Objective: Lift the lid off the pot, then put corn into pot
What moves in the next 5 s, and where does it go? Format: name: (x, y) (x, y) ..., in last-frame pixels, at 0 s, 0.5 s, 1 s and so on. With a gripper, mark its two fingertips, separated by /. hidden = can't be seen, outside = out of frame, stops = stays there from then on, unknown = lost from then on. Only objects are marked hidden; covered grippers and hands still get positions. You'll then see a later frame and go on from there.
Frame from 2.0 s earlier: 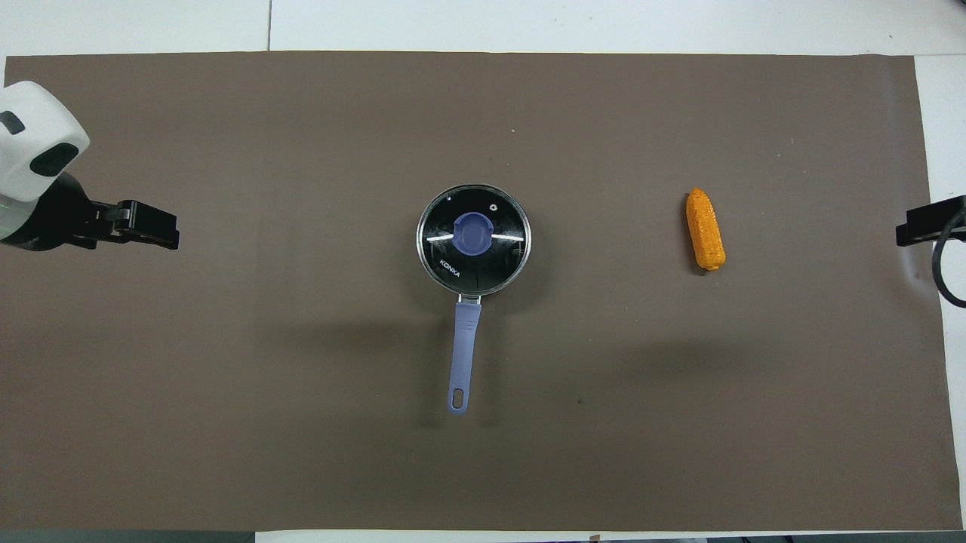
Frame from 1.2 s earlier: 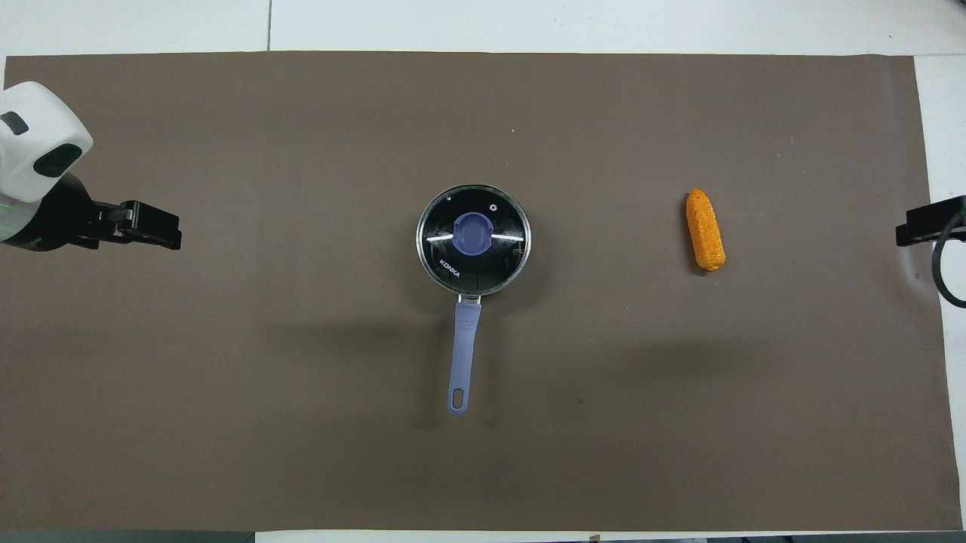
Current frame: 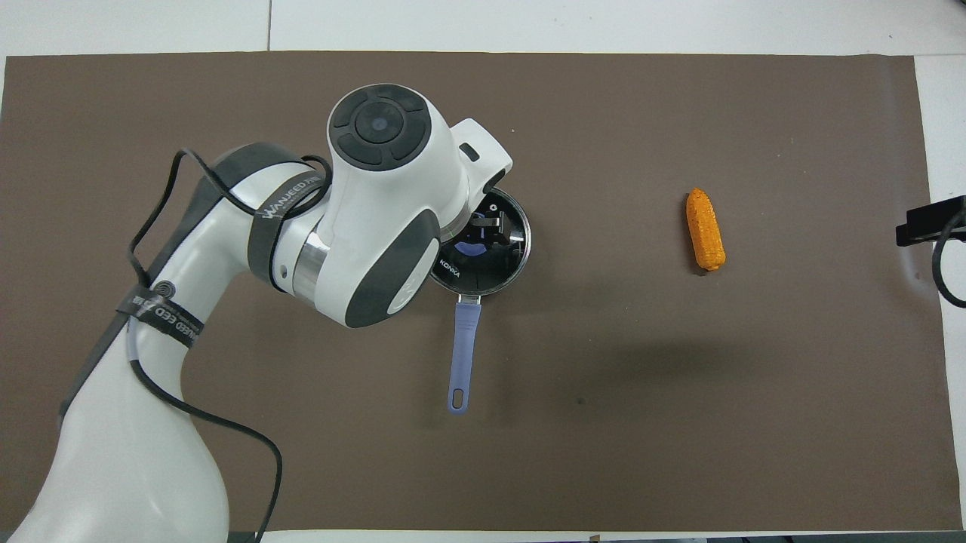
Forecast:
glass lid with blue knob: (474, 240) (474, 240) (474, 240) (474, 240) (474, 239) (470, 235) (430, 215) (298, 191) (184, 203) (175, 234) (184, 246)
orange corn cob: (705, 229) (705, 229) (705, 229) (705, 229) (705, 229) (705, 229) (705, 229) (705, 229) (705, 229) (690, 217) (629, 185)
robot's left gripper: (484, 238)/(420, 236) (504, 240)/(444, 238) (504, 239)/(444, 237) (501, 240)/(447, 238) (492, 239)/(455, 238) (489, 237)/(452, 236) (457, 214)/(415, 215) (299, 180)/(257, 180) (183, 204)/(146, 204) (176, 235)/(143, 235) (185, 246)/(152, 246)
robot's right gripper: outside/(904, 236) outside/(904, 236) outside/(904, 236) outside/(904, 236) outside/(886, 236) (863, 221)/(790, 226) (788, 205)/(726, 209) (737, 222)/(683, 227) (725, 233)/(680, 237) (712, 227)/(690, 229) (639, 196)/(612, 197)

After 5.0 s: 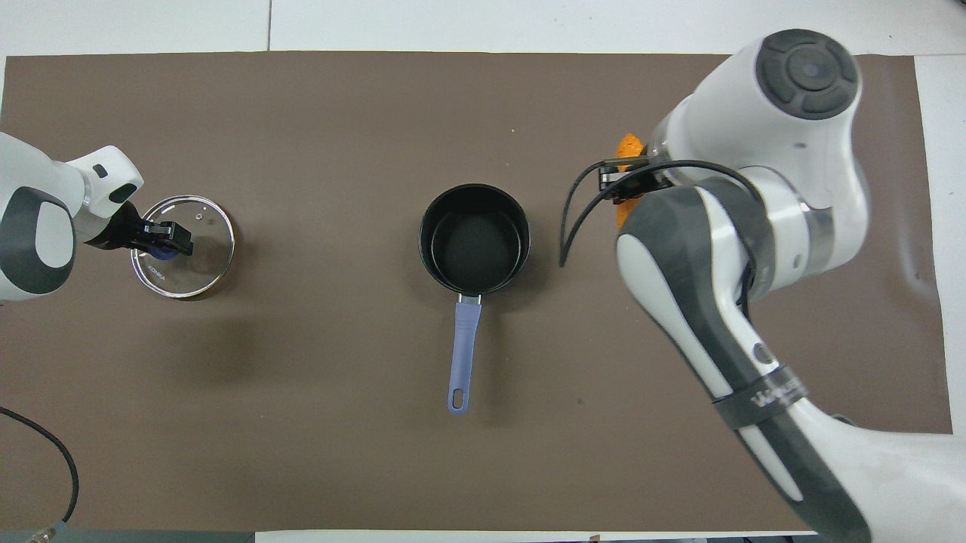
orange corn cob: (632, 184) (503, 232) (478, 247) stops
robot's left gripper: (185, 246)/(152, 246) (188, 243)/(137, 241) (158, 209)/(99, 206) (155, 201)/(82, 198) (126, 238)/(47, 239) (138, 230)/(60, 235) (151, 229)/(73, 232) stops
robot's right gripper: (644, 195)/(617, 196) (508, 243)/(483, 242) (486, 253)/(462, 253) (490, 253)/(460, 252) (529, 221)/(468, 217) (639, 187)/(574, 182) (710, 175)/(643, 173) (824, 177)/(747, 174) (894, 191)/(809, 184) (915, 234)/(829, 224) (925, 232)/(841, 225)

